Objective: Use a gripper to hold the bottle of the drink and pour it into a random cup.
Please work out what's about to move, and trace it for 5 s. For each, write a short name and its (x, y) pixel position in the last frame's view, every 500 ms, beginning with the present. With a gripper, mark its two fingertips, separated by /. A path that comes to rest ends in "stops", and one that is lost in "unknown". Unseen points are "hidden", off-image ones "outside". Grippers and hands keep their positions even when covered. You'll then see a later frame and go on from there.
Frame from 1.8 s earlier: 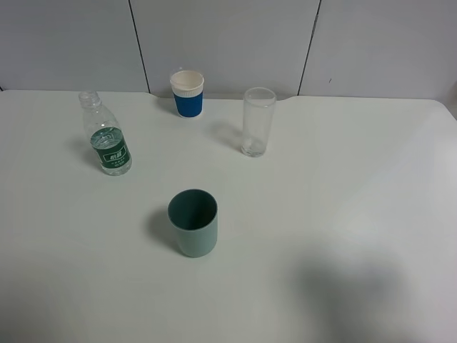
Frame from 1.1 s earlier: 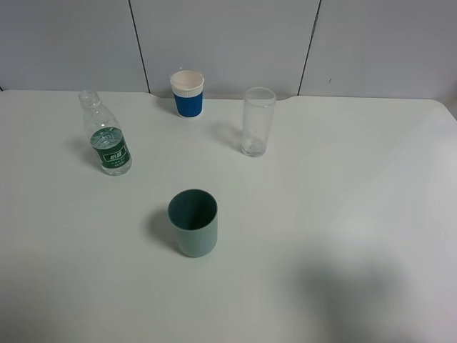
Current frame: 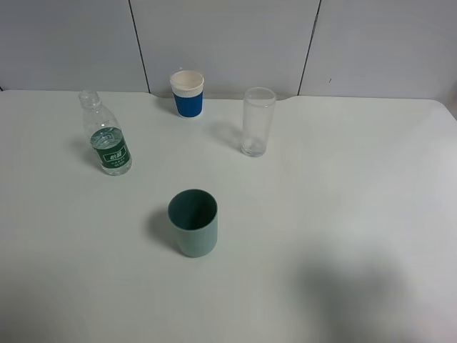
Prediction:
gripper: outside outside outside outside outside outside (56, 191)/(21, 132) (77, 189)/(46, 132) (94, 179)/(64, 130) (106, 166)/(75, 126) (126, 158)/(90, 125)

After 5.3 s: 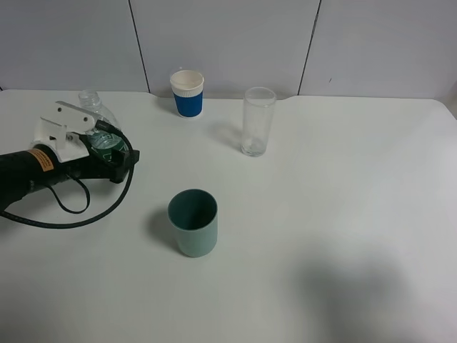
clear plastic bottle with green label: (106, 136) (106, 135) (107, 135) (108, 135) (102, 129) (91, 117) (90, 105) (102, 90) (114, 75) (121, 65) (119, 61)
gripper: (139, 154)/(99, 124) (140, 144)/(94, 120) (135, 143)/(98, 127) (131, 143)/(100, 131) (127, 138)/(95, 127) (117, 130)/(85, 118) (117, 124)/(88, 109) (129, 111)/(100, 94) (140, 97)/(112, 80) (146, 87)/(118, 69) (141, 82)/(114, 66)

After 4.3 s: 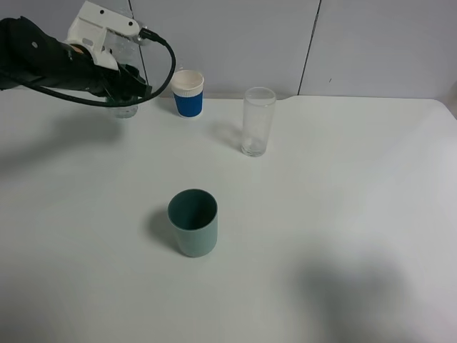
clear plastic bottle with green label: (122, 66) (120, 62) (117, 59) (114, 56) (120, 59) (126, 63) (131, 68) (133, 72) (134, 69) (135, 66) (135, 64)
gripper: (148, 89)/(120, 70) (143, 84)/(115, 67) (138, 79)/(111, 64) (134, 75)/(107, 61) (134, 79)/(111, 61) (134, 85)/(116, 61) (135, 88)/(119, 62) (138, 90)/(121, 64) (135, 87)/(121, 60) (133, 84)/(120, 56) (131, 82)/(120, 53)

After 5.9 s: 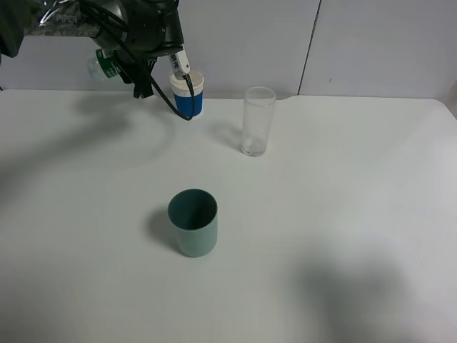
clear plastic bottle with green label: (134, 61) (136, 61) (132, 60) (129, 58) (128, 55) (128, 54) (128, 53) stops
gripper: (127, 79)/(120, 48) (128, 79)/(123, 48) (124, 78)/(119, 47) (119, 75)/(117, 44) (117, 71)/(118, 41) (117, 70)/(118, 39) (116, 68)/(119, 38) (115, 66)/(119, 36) (114, 64)/(119, 35) stops

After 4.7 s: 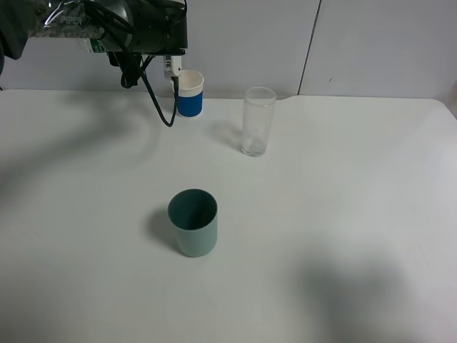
clear plastic bottle with green label: (128, 51) (128, 50) (128, 49) (129, 49) (129, 47) (130, 45) stops
gripper: (114, 63)/(120, 34) (113, 62)/(120, 33) (112, 61)/(121, 32) (112, 59)/(121, 31) (111, 56)/(124, 29) (111, 53)/(125, 26) (112, 52)/(125, 25) stops

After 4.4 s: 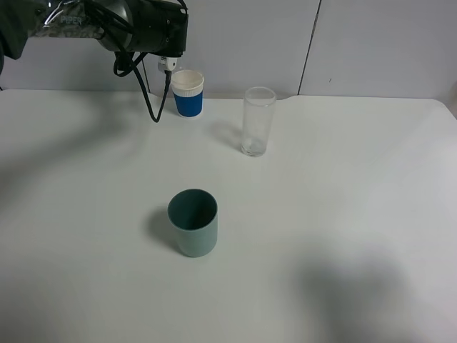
clear plastic bottle with green label: (131, 41) (132, 42) (132, 43) (135, 45) (140, 32) (139, 8) (125, 19) (116, 43) (120, 69) (123, 96) (130, 117)
gripper: (112, 46)/(129, 23) (113, 49)/(128, 24) (114, 51)/(128, 24) (118, 56)/(128, 28) (133, 53)/(127, 22) (142, 33)/(125, 7) (140, 39)/(112, 21) (142, 58)/(105, 46) (150, 85)/(110, 74) (151, 111)/(114, 99) (155, 129)/(121, 117)

